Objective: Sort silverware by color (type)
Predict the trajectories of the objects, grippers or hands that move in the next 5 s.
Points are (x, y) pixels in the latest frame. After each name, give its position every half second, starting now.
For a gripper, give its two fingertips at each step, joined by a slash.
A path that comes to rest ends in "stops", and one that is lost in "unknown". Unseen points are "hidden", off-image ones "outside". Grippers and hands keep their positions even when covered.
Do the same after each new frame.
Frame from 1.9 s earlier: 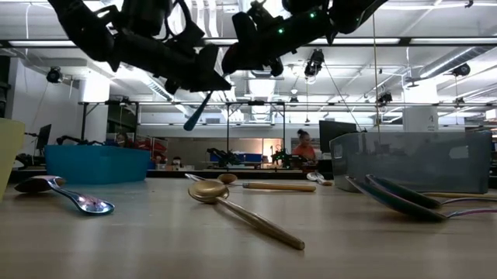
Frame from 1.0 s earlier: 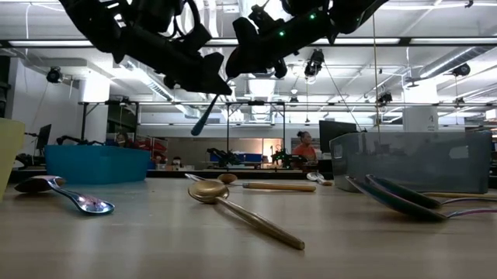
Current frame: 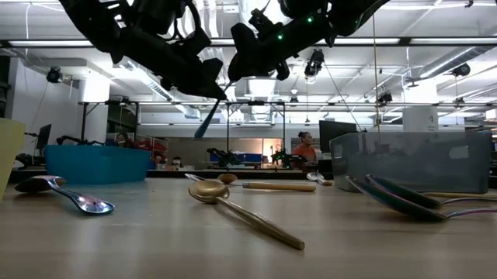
iridescent metal spoon: (220, 101) (221, 101) (218, 101) (195, 94) (146, 99) (100, 107) (88, 120) (86, 136) (87, 148) (92, 153) hidden
robot's left gripper: (223, 97)/(223, 97) (225, 97)/(225, 97) (223, 101)/(223, 101) (196, 99)/(196, 99) (136, 98)/(136, 98) (100, 113)/(100, 113) (89, 125)/(89, 125) (83, 146)/(83, 146) (92, 158)/(93, 158) (95, 159)/(96, 159) (120, 143)/(122, 142)
robot's right gripper: (232, 74)/(232, 74) (231, 74)/(233, 75) (228, 71)/(237, 75) (241, 64)/(250, 68) (258, 78)/(266, 78) (280, 107)/(284, 103) (291, 119)/(293, 114) stops

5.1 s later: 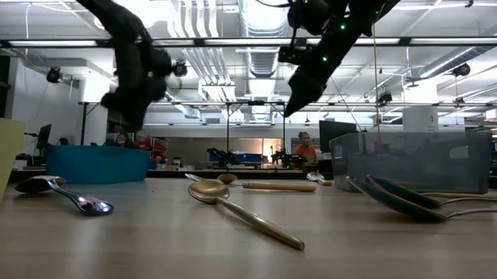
wooden-handled spoon: (252, 185) (252, 185) (252, 185) (252, 185) (252, 185) (252, 185) (252, 185) (252, 185) (252, 185) (254, 178) (245, 119)
robot's left gripper: (136, 130)/(139, 129) (194, 63)/(195, 60) (194, 57)/(194, 55) (192, 63)/(192, 63) (178, 64)/(178, 64) (163, 50)/(162, 49) (163, 46)/(162, 44) (164, 45)/(163, 44) (169, 49)/(169, 48) (174, 55)/(174, 53) (188, 43)/(188, 41)
robot's right gripper: (285, 114)/(289, 110) (253, 93)/(260, 98) (250, 84)/(259, 92) (234, 97)/(245, 104) (250, 130)/(261, 132) (254, 147)/(257, 149) (257, 163)/(261, 163) (236, 179)/(240, 177) (238, 199)/(240, 197) (239, 178)/(239, 178) (228, 85)/(228, 85)

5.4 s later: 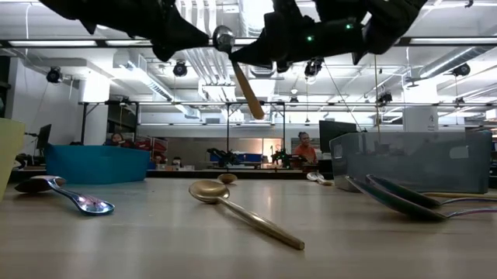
wooden-handled spoon: (238, 71) (237, 31) (239, 16) (241, 15) (242, 16) (244, 16) (244, 19) (245, 21) (245, 24) (246, 36) (244, 74)
robot's left gripper: (208, 43)/(208, 41) (221, 42)/(220, 38) (239, 18)/(236, 14) (245, 19)/(244, 17) (246, 22)/(246, 21) (246, 20)/(246, 20) (248, 22)/(248, 22) (249, 26)/(249, 25) (252, 28)/(252, 28) (252, 40)/(252, 40) (253, 43)/(252, 36)
robot's right gripper: (231, 57)/(231, 57) (233, 7)/(233, 7) outside outside (231, 10)/(231, 10) (231, 15)/(231, 15) (230, 21)/(231, 23) (229, 30)/(231, 36) (230, 40)/(231, 46) (231, 55)/(232, 60) (232, 62)/(233, 66)

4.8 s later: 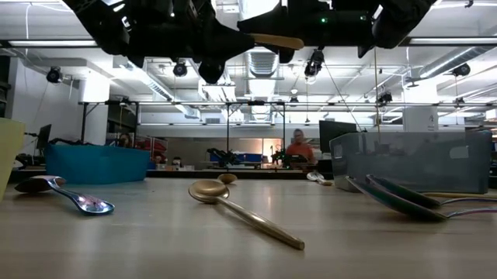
wooden-handled spoon: (246, 37) (241, 129) (204, 180) (198, 182) (197, 182) hidden hidden hidden hidden hidden hidden
robot's left gripper: (252, 40)/(252, 37) (253, 41)/(252, 36) (229, 103)/(228, 103) (192, 173)/(190, 174) (187, 190)/(183, 192) (200, 162)/(200, 162) (224, 38)/(224, 38) outside outside outside outside
robot's right gripper: (231, 58)/(232, 62) (232, 64)/(233, 67) (250, 119)/(251, 121) (252, 118)/(253, 119) (251, 116)/(251, 117) (255, 94)/(256, 95) (273, 5)/(273, 8) (258, 16)/(257, 19) (208, 8)/(204, 24) outside/(188, 10) (191, 1)/(190, 2)

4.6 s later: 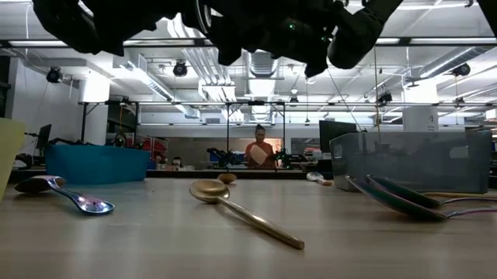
wooden-handled spoon: hidden hidden hidden hidden (270, 70) (269, 76) (262, 78) (260, 78) (244, 87) (238, 83) (221, 47)
robot's left gripper: outside outside outside (213, 39)/(203, 30) (220, 27)/(210, 19) (243, 69)/(238, 73) (259, 82)/(255, 91) (258, 87)/(256, 91) (248, 98)/(247, 99) (245, 98)/(245, 99) (226, 72)/(225, 71)
robot's right gripper: outside/(187, 11) (192, 7)/(192, 8) (212, 35)/(212, 35) (273, 86)/(273, 86) (310, 88)/(310, 89) (312, 85)/(312, 85) (295, 79)/(295, 79) (295, 78)/(295, 78) (283, 85)/(283, 86) (270, 72)/(276, 88) (260, 36)/(261, 56)

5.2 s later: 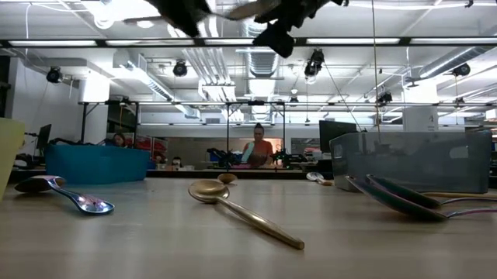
wooden-handled spoon: (208, 13) (66, 2) (3, 92) hidden hidden hidden hidden hidden hidden hidden hidden
robot's left gripper: (193, 36)/(191, 34) outside outside outside outside outside outside outside outside outside outside
robot's right gripper: (256, 22)/(255, 41) (254, 10)/(249, 31) outside/(233, 18) (238, 2)/(229, 20) (237, 5)/(228, 24) (237, 5)/(228, 24) (235, 11)/(226, 30) (234, 10)/(227, 31) (233, 8)/(226, 28) (233, 8)/(226, 29) (236, 12)/(229, 34)

